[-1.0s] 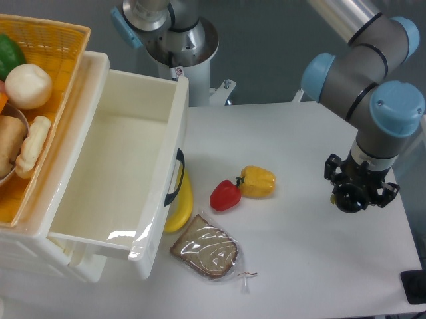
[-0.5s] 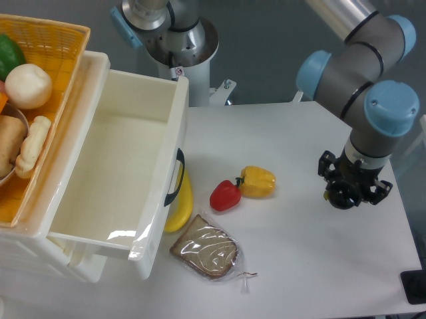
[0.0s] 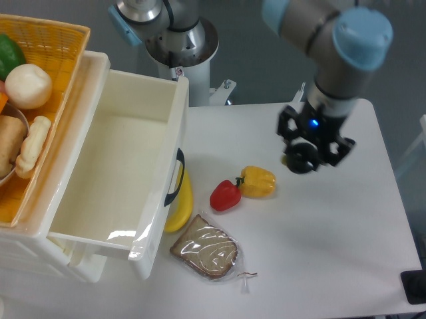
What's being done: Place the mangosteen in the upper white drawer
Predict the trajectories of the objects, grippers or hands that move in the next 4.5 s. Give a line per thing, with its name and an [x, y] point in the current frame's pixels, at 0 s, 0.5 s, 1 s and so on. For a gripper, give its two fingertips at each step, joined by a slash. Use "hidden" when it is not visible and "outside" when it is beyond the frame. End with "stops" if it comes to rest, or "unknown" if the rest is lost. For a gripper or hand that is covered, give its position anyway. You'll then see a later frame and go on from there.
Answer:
dark round mangosteen: [301, 158] [210, 138] [142, 146] [131, 159] [121, 160] [112, 162] [115, 181] [114, 180] stops
gripper: [301, 159]/[296, 156] [206, 141]/[201, 138] [145, 146]/[140, 142] [137, 162]/[134, 156] [120, 161]/[117, 152] [122, 172]/[113, 146] [120, 176]/[108, 140] [151, 182]/[131, 148] [252, 177]/[216, 151] [329, 200]/[292, 179]

